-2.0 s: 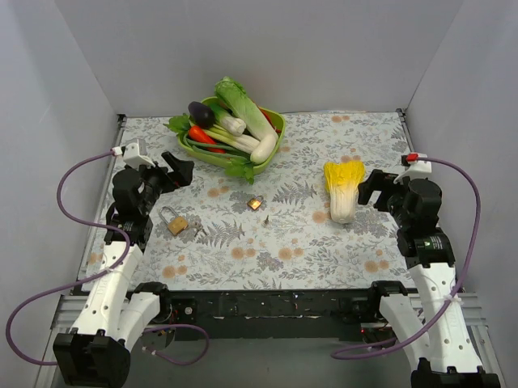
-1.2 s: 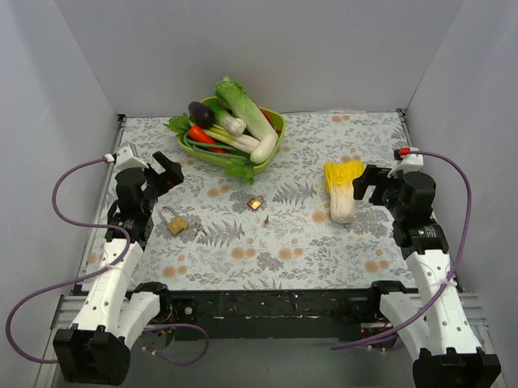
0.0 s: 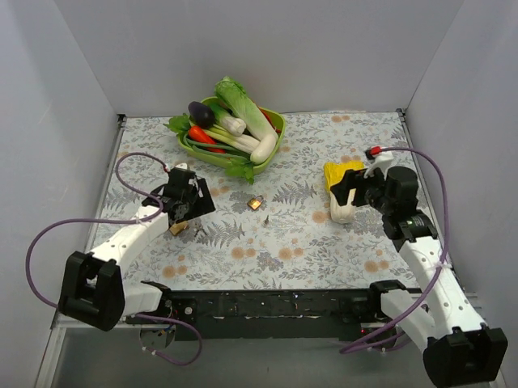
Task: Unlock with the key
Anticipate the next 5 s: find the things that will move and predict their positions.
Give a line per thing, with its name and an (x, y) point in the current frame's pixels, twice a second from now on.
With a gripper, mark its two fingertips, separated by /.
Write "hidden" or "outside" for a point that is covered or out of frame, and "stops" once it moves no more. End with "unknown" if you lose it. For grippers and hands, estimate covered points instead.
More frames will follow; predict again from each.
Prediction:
bunch of keys on a ring: (199, 230) (199, 230) (199, 230) (199, 230) (200, 229) (217, 223) hidden (257, 203) (256, 204) (257, 205) (259, 208)
robot's left gripper: (190, 214)/(211, 207) (150, 189)/(174, 173) (134, 183)/(158, 165) (134, 183)/(159, 165) (135, 183)/(160, 165) (147, 180)/(171, 165) (205, 178)/(221, 178) (247, 198)/(253, 209) (256, 208)/(258, 215) stops
robot's right gripper: (330, 187)/(351, 182) (228, 210)/(240, 197) (198, 217)/(207, 207) (194, 225)/(202, 216) (197, 223)/(199, 220) (204, 219)/(204, 219) (248, 193)/(248, 193) (254, 198)/(254, 198) stops

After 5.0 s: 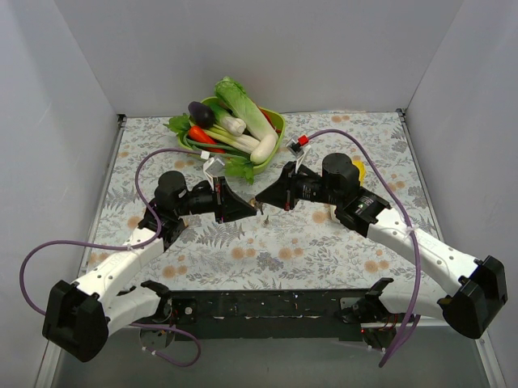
bunch of keys on a ring: (259, 208) (258, 210) (256, 221) (257, 229) (257, 234) (260, 238) (261, 239) (261, 236) (261, 234) (256, 236) (247, 236)
robot's left gripper: (257, 211)/(257, 211) (254, 211)/(254, 212) (253, 226)/(254, 227) (253, 234)/(253, 235) (254, 239)/(254, 240) (254, 240)/(254, 240) (254, 232)/(260, 242) (256, 248)/(259, 245) (252, 246)/(253, 239) (251, 233)/(253, 224) (252, 228)/(255, 216)
robot's right gripper: (256, 196)/(256, 196) (256, 202)/(263, 196) (258, 219)/(265, 203) (257, 234)/(259, 220) (255, 235)/(256, 225) (255, 231)/(255, 231) (256, 231)/(256, 231) (258, 229)/(258, 229) (265, 228)/(265, 228) (259, 231)/(259, 231) (248, 232)/(248, 232)

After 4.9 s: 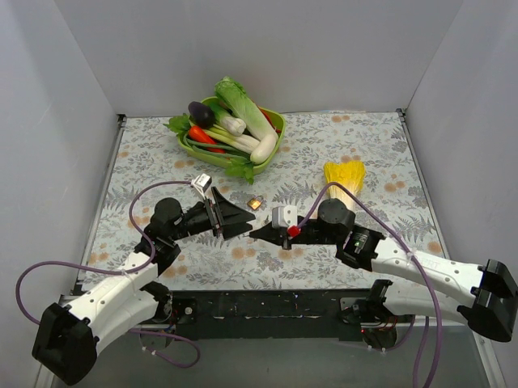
bunch of keys on a ring: (248, 236) (244, 235) (241, 234) (243, 232) (244, 233) (242, 229) (238, 209) (239, 210) (239, 212) stops
robot's left gripper: (252, 226)/(255, 216) (250, 228)/(255, 215) (248, 226)/(251, 218) (244, 232)/(251, 218) (246, 228)/(248, 223) (247, 224)/(247, 223) (239, 196)/(239, 195) (243, 188)/(244, 188) (243, 196)/(243, 196) (239, 192)/(240, 193) (239, 194)/(239, 194)
robot's right gripper: (249, 234)/(249, 234) (242, 232)/(242, 232) (237, 235)/(237, 235) (239, 235)/(239, 235) (236, 238)/(236, 238) (237, 241)/(238, 232) (258, 220)/(272, 199) (257, 210)/(262, 198) (249, 214)/(250, 204) (240, 214)/(241, 204) (234, 213)/(234, 205)

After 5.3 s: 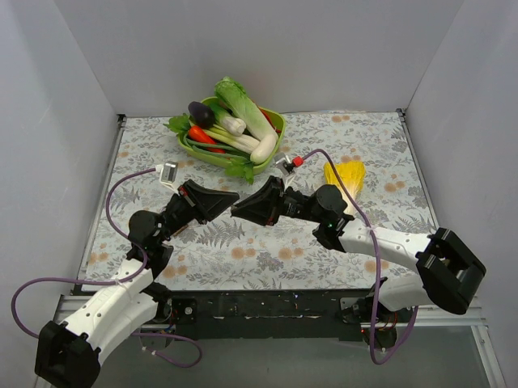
bunch of keys on a ring: (233, 209) (239, 208) (245, 206) (266, 205) (279, 211) (281, 214) (281, 216) stops
robot's left gripper: (238, 194)/(238, 194) (238, 194)/(238, 195) (221, 180)/(232, 185) (185, 215)/(208, 197) (166, 226)/(189, 210) (165, 229)/(186, 213) (166, 230)/(185, 216) (166, 229)/(182, 216) (168, 227)/(183, 214) (169, 230)/(184, 218) (170, 231)/(184, 221)
robot's right gripper: (232, 210)/(232, 208) (231, 210)/(231, 210) (246, 207)/(246, 207) (269, 204)/(269, 204) (281, 213)/(281, 213) (282, 216)/(282, 216) stops

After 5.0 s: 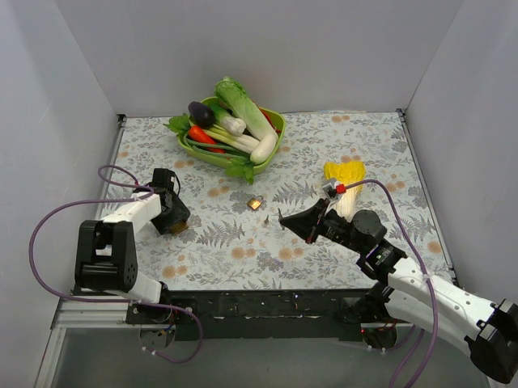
large brass padlock: (175, 222) (182, 219) (190, 211) (195, 209) (196, 208) (197, 208) (196, 208) (195, 208) (192, 207) stops
bunch of keys on a ring: (281, 218) (270, 222) (247, 230) (226, 238) (216, 235) (211, 231) (212, 229) (210, 227) (208, 226) (206, 225) (204, 224)
robot's left gripper: (170, 231)/(184, 221) (180, 226)/(192, 216) (192, 226)/(202, 213) (197, 220)/(203, 206) (199, 218)/(203, 204) (199, 218)/(204, 204) (199, 218)/(203, 204) (197, 220)/(203, 206) (194, 219)/(201, 205) (193, 218)/(199, 205) (190, 217)/(198, 204)
robot's right gripper: (281, 220)/(281, 220) (275, 225)/(275, 225) (241, 235)/(241, 235) (227, 240)/(227, 240) (217, 239)/(217, 239) (212, 231)/(212, 231) (214, 228)/(214, 228) (212, 227)/(212, 227) (210, 226)/(210, 226) (208, 225)/(208, 225) (206, 224)/(206, 224)

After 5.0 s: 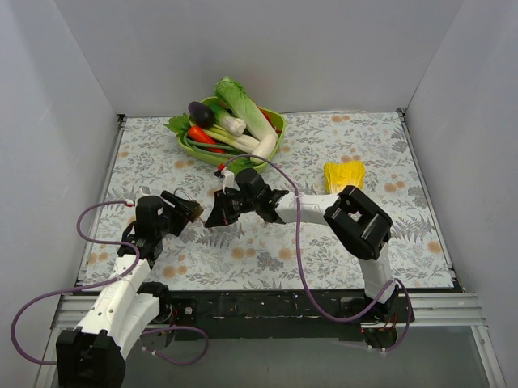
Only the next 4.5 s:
large brass padlock: (189, 205) (189, 204) (191, 205) (194, 206) (197, 208) (198, 213) (199, 217) (198, 219) stops
bunch of keys on a ring: (204, 224) (204, 223) (206, 220) (209, 216) (211, 212) (214, 216) (216, 221) (215, 224) (211, 225) (210, 224)
robot's left gripper: (190, 216)/(198, 204) (190, 216)/(198, 204) (190, 216)/(198, 204) (199, 218)/(206, 208) (208, 214)/(210, 212) (198, 223)/(214, 202) (197, 231)/(209, 206) (191, 236)/(203, 211) (195, 230)/(205, 209) (197, 228)/(205, 209)
robot's right gripper: (206, 224)/(206, 224) (206, 223)/(206, 223) (205, 223)/(205, 223) (207, 215)/(207, 215) (211, 207)/(211, 207) (214, 211)/(214, 211) (217, 218)/(217, 218) (216, 222)/(216, 222) stops

